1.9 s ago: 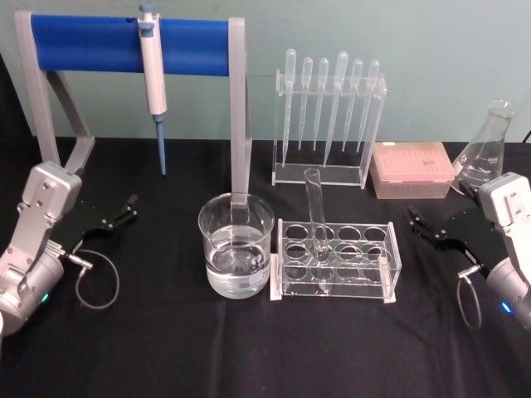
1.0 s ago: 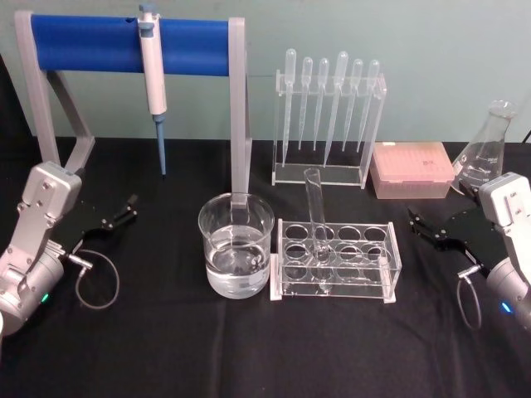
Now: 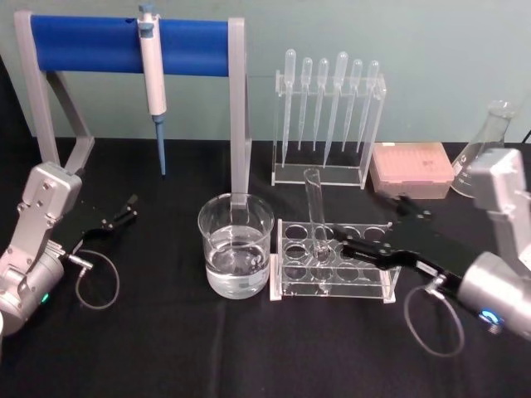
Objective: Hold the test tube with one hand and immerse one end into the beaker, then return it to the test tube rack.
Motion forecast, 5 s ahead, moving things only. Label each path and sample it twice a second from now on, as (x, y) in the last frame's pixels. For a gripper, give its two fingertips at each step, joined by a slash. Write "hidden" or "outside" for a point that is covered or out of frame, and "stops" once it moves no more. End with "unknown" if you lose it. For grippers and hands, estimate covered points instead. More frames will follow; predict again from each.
glass test tube: (319, 231) (319, 231) (319, 231) (322, 219) (328, 190) (330, 176) stops
robot's right gripper: (335, 235)/(375, 201) (289, 229)/(326, 195) (293, 220)/(316, 199) (310, 200)/(320, 193) (326, 156)/(336, 148) stops

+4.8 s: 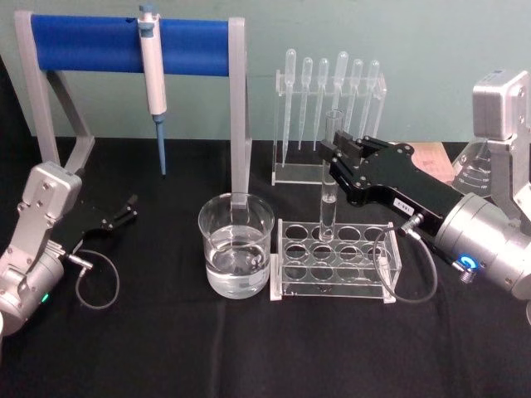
glass test tube: (330, 176) (330, 176) (330, 176) (330, 176) (330, 176) (313, 174) (271, 171) (236, 177) (234, 208) (236, 216) (236, 216)
robot's right gripper: (325, 152)/(336, 144) (325, 152)/(336, 144) (325, 152)/(336, 144) (325, 152)/(336, 144) (325, 152)/(336, 144) (324, 148)/(335, 141) (261, 115)/(272, 107) (226, 161)/(235, 153) (226, 193)/(235, 184) stops

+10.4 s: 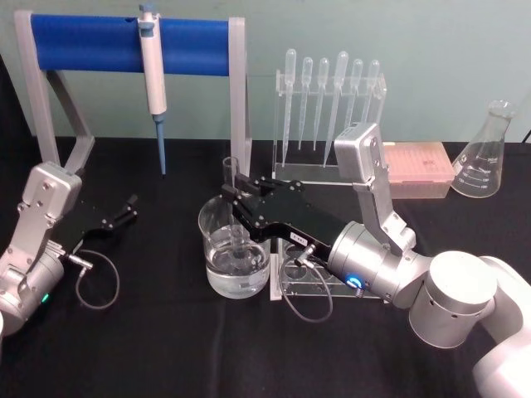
glass test tube: (236, 216) (236, 216) (236, 216) (236, 216) (236, 216) (236, 216) (236, 216) (236, 216) (236, 216) (236, 216) (243, 196)

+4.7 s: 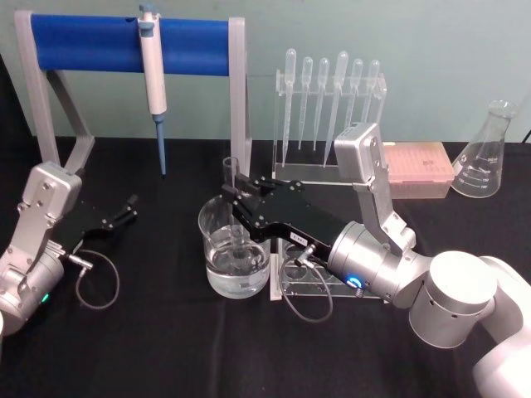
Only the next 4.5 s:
glass test tube: (236, 216) (247, 184) (259, 151) (271, 119) (300, 163) (321, 202) (315, 225) (314, 235) stops
robot's right gripper: (227, 194)/(237, 186) (227, 194)/(237, 186) (228, 161)/(238, 152) (274, 95)/(286, 86) (318, 157)/(328, 149) (311, 181)/(321, 173) (302, 206)/(311, 198) (298, 229)/(321, 208) (393, 219)/(444, 194) (430, 242)/(483, 230)

